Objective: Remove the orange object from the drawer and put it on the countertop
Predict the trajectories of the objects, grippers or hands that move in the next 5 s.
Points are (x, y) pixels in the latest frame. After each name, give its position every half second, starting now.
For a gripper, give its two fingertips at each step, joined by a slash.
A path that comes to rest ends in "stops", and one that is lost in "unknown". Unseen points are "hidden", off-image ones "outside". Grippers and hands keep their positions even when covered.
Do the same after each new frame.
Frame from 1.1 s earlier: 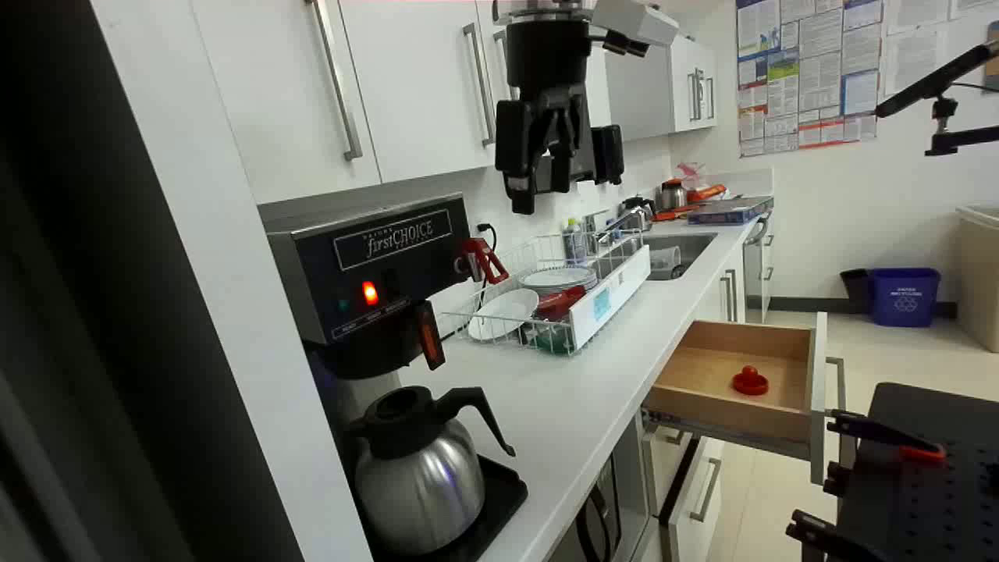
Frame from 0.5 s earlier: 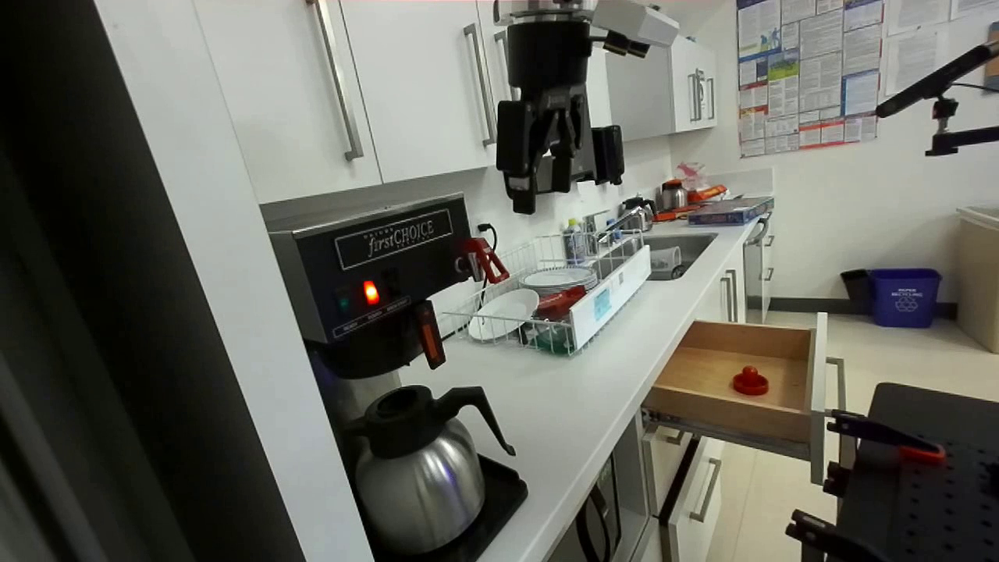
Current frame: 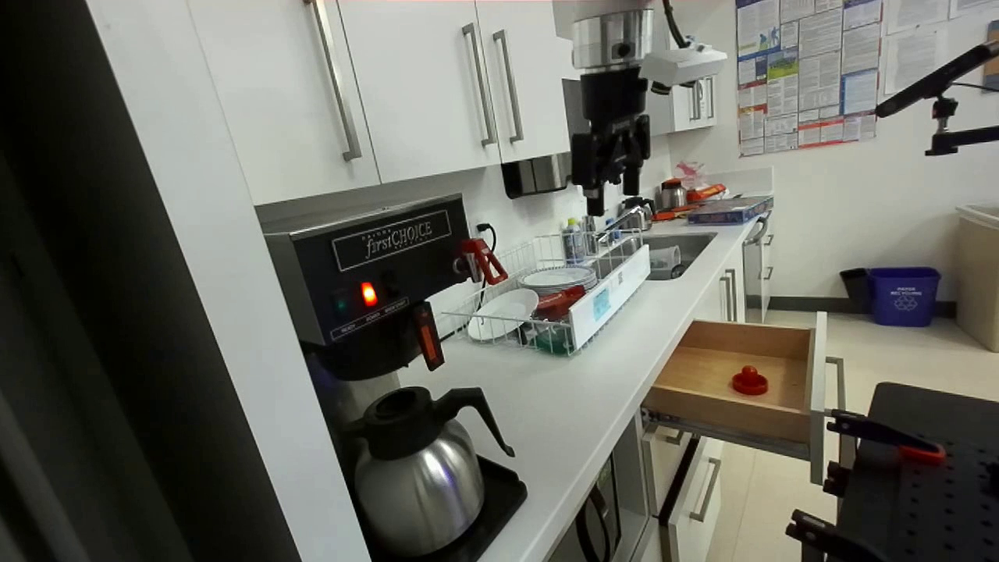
gripper: (627, 195)/(596, 214) (712, 217)/(682, 237) (724, 229)/(694, 249) (725, 229)/(695, 248) (750, 248)/(727, 272) (771, 283)/(750, 308) (769, 284)/(749, 308) (773, 302)/(749, 323) (772, 329)/(743, 344) (768, 342)/(735, 354) (767, 356)/(732, 367)

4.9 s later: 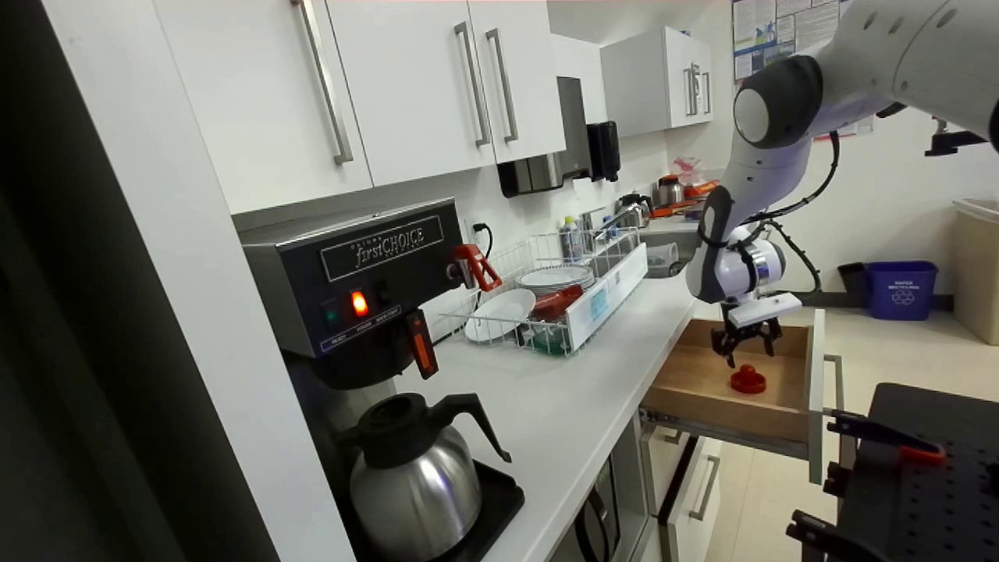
orange-red round lid with knob: (749, 379) (749, 379) (749, 375) (749, 363) (748, 331) (719, 309) (691, 304) (672, 307) (663, 314) stops
gripper: (767, 353)/(733, 364) (766, 362)/(731, 372) (757, 370)/(739, 374) (754, 358)/(739, 362) (752, 323)/(737, 328) (726, 298)/(712, 303) (692, 294)/(678, 298) (675, 303)/(662, 307) (667, 308)/(654, 311) (664, 305)/(642, 309) (675, 291)/(643, 297)

